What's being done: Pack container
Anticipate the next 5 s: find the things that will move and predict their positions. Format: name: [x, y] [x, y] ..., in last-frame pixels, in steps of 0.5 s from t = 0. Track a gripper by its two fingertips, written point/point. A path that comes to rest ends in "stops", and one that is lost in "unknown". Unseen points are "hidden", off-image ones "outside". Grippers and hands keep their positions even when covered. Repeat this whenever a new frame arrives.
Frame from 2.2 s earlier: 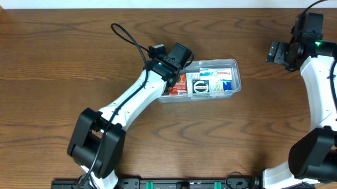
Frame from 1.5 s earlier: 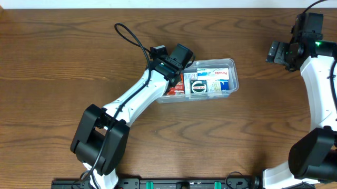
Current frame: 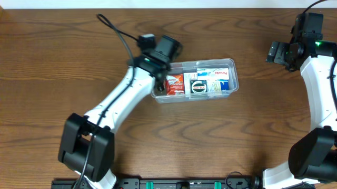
robot's left gripper: [129, 64]/[154, 58] [75, 64]/[98, 54] [68, 66]/[91, 55] [68, 66]/[91, 55] [68, 66]/[91, 55] [67, 58]/[90, 45] [46, 55]/[74, 35] [18, 96]/[49, 71] [15, 140]/[43, 123] [35, 154]/[65, 146] [40, 173]/[71, 167]
robot's right gripper: [274, 56]/[303, 62] [274, 56]/[303, 62] [274, 56]/[303, 62] [274, 56]/[303, 62] [269, 48]/[297, 55] [263, 41]/[289, 48] [296, 32]/[336, 37] [306, 103]/outside [319, 166]/outside outside outside

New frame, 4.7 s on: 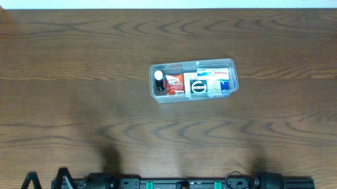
robot's left gripper: [33, 170]/[64, 166] [46, 160]/[75, 153] [74, 118]/[103, 119] [88, 107]/[114, 105] [88, 99]/[114, 99] [98, 98]/[124, 102] [101, 100]/[126, 103] [98, 107]/[124, 106] [94, 109]/[120, 106] stops
robot's right gripper: outside outside [274, 144]/[315, 136] [257, 112]/[286, 110] [250, 104]/[275, 103] [246, 103]/[271, 100] [239, 107]/[262, 105] [240, 107]/[263, 107] [240, 107]/[262, 107] [243, 105]/[260, 109] [243, 106]/[260, 110]

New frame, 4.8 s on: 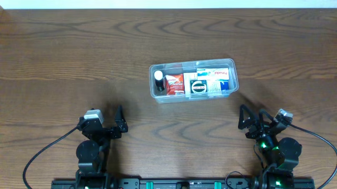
robot's right gripper: [243, 106]/[260, 110] [243, 105]/[259, 110] [243, 105]/[259, 110] [238, 107]/[254, 110] [240, 106]/[256, 108] [242, 106]/[259, 106] [239, 108]/[263, 104] [238, 110]/[267, 101] stops

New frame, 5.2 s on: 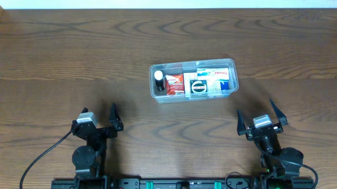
robot's left gripper: [87, 108]/[113, 104] [84, 109]/[110, 104] [84, 109]/[110, 104] [83, 109]/[109, 104] [83, 110]/[111, 107] [82, 108]/[110, 104] [82, 97]/[112, 97] [92, 107]/[119, 107] [93, 110]/[119, 109] [95, 112]/[120, 110] [96, 112]/[121, 111]
robot's right gripper: [239, 110]/[269, 100] [236, 111]/[265, 100] [236, 110]/[265, 99] [234, 112]/[262, 101] [234, 112]/[262, 101] [236, 110]/[265, 99] [236, 110]/[266, 99] [248, 103]/[279, 98] [247, 105]/[278, 100] [246, 105]/[278, 100] [245, 108]/[276, 102]

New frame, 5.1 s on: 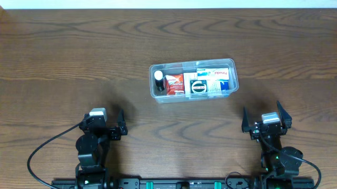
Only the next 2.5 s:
robot's left gripper: [96, 112]/[121, 111] [93, 108]/[119, 107] [89, 106]/[117, 106] stops

